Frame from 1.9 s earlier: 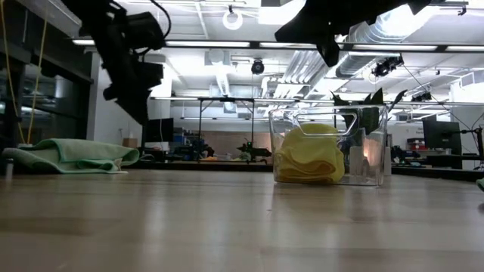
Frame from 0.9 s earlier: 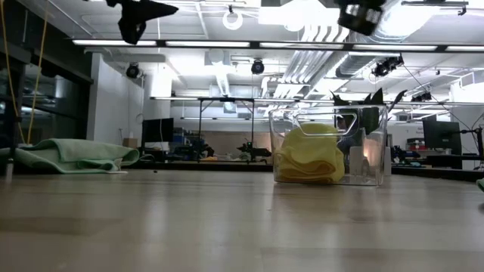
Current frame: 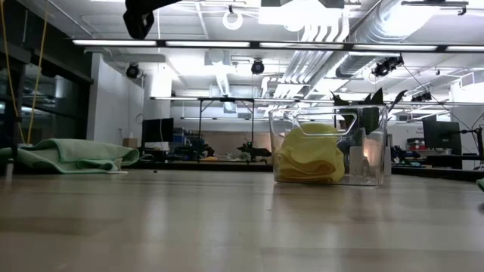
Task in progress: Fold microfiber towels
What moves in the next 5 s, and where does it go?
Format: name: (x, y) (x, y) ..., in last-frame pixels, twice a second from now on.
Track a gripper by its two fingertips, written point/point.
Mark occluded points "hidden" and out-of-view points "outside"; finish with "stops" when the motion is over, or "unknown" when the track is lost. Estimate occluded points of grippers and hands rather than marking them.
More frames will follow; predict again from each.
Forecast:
yellow microfiber towel: hidden hidden hidden hidden (410, 61) (226, 91) (221, 134) (271, 163) (284, 173) stops
robot's left gripper: outside outside outside outside outside outside outside (193, 45)/(189, 22) (211, 136)/(213, 123) (211, 128)/(211, 128) (220, 101)/(221, 98)

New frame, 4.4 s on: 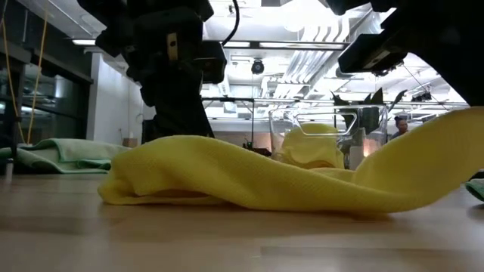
yellow microfiber towel: (287, 175) (287, 175) (287, 175) (287, 175) (261, 148) (216, 99) (189, 106) (166, 159) (132, 180) (145, 192) (147, 195)
robot's left gripper: (210, 129)/(210, 129) (220, 99)/(220, 99) (206, 140)/(214, 117) (212, 132)/(216, 114) (208, 83)/(208, 83) (179, 6)/(179, 6) (154, 5)/(154, 5) (57, 105)/(57, 105) outside outside (147, 54)/(150, 27)
robot's right gripper: outside outside outside outside (444, 98)/(444, 98) (259, 28)/(259, 28) (256, 29)/(256, 29) (286, 108)/(286, 108) (319, 110)/(310, 114) (421, 111)/(374, 124) (248, 77)/(254, 90)

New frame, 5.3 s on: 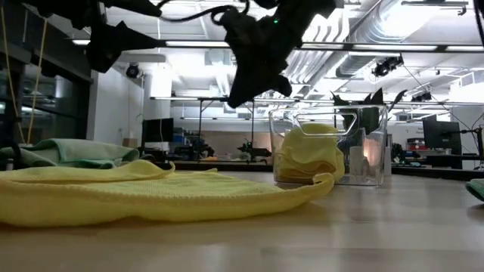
yellow microfiber towel: (147, 195) (147, 195) (147, 195) (147, 195) (147, 195) (147, 195) (141, 190) (131, 181) (132, 183) (157, 188) (169, 195)
clear plastic bin: (329, 146) (347, 147) (365, 147) stops
stack of folded yellow towels: (310, 155) (329, 155) (348, 156) stops
robot's left gripper: (160, 33)/(161, 4) (159, 36)/(160, 8) (152, 102)/(159, 88) (169, 144)/(177, 139) (167, 156)/(182, 151) (168, 169)/(179, 166) (175, 134)/(175, 134) (137, 113)/(137, 113) (130, 123)/(130, 123) (142, 121)/(142, 121) (139, 123)/(140, 123)
robot's right gripper: (229, 105)/(230, 106) (292, 129)/(292, 129) (292, 116)/(292, 116) (293, 75)/(293, 75) (296, 81)/(296, 81) (296, 82)/(296, 82) (282, 80)/(282, 80) (246, 124)/(246, 124) (280, 200)/(280, 200) (328, 214)/(328, 214) (330, 213)/(330, 213)

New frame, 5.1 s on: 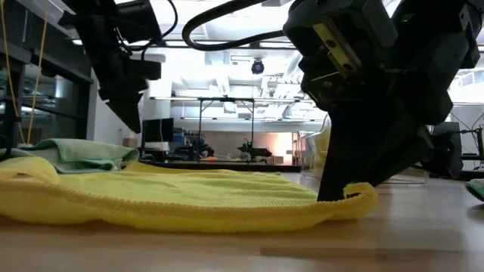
yellow microfiber towel: (170, 196) (173, 196) (176, 196) (180, 198) (185, 200) (185, 200) (182, 201) stops
robot's left gripper: (136, 123)/(138, 124) (145, 103)/(147, 98) (110, 89)/(94, 64) (60, 173)/(49, 169) (32, 137)/outside (12, 132)/outside (1, 158)/outside outside outside outside outside
robot's right gripper: (329, 212)/(329, 212) (340, 181)/(340, 181) (311, 142)/(311, 142) (298, 140)/(298, 140) (297, 138)/(297, 138) (298, 138)/(298, 138) (297, 137)/(297, 137) (296, 136)/(296, 136) (300, 136)/(300, 136) (304, 116)/(304, 116) (408, 124)/(408, 124)

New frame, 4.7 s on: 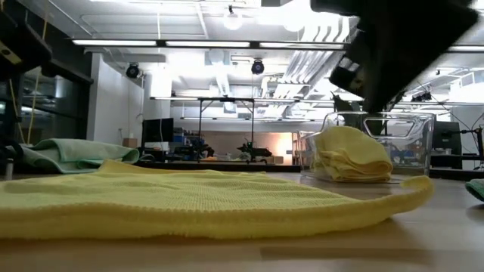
yellow microfiber towel: (180, 202) (180, 202) (180, 202) (180, 202) (180, 202) (181, 202) (186, 199) (186, 180) (170, 146) (169, 135) (181, 152)
robot's left gripper: outside outside outside outside outside outside outside outside outside (94, 66)/(94, 66) (117, 93)/(117, 93)
robot's right gripper: (367, 111)/(367, 112) (403, 125)/(403, 125) (391, 127)/(391, 127) (344, 111)/(343, 111) (444, 179)/(374, 181) (455, 192)/(394, 192) (433, 194)/(418, 194) (412, 112)/(412, 112) (287, 21)/(287, 21) (263, 80)/(263, 80) (274, 105)/(274, 105)

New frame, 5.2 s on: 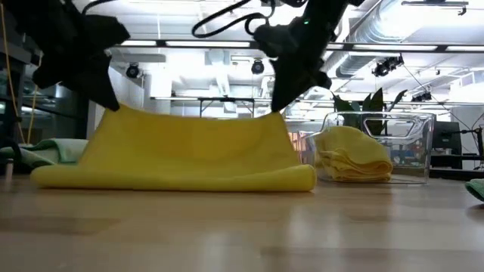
yellow microfiber towel: (183, 156) (181, 159) (184, 164) (184, 168) (181, 171) (178, 175) (176, 176) (165, 177) (155, 177) (165, 175) (176, 172)
robot's left gripper: (116, 99)/(116, 99) (114, 111)/(114, 111) (112, 116)/(113, 116) (107, 119)/(114, 121) (119, 82)/(126, 78) (112, 55)/(98, 44) (74, 162)/(49, 170) (42, 161)/(21, 164) (28, 162)/(27, 162) (28, 161)/(28, 161) outside
robot's right gripper: (274, 112)/(274, 112) (273, 117)/(273, 117) (273, 119)/(273, 119) (268, 118)/(278, 120) (259, 92)/(271, 99) (244, 53)/(251, 70) (255, 70)/(263, 87) (268, 77)/(272, 93) (286, 156)/(268, 152) (292, 192)/(282, 186) (366, 192)/(365, 192)

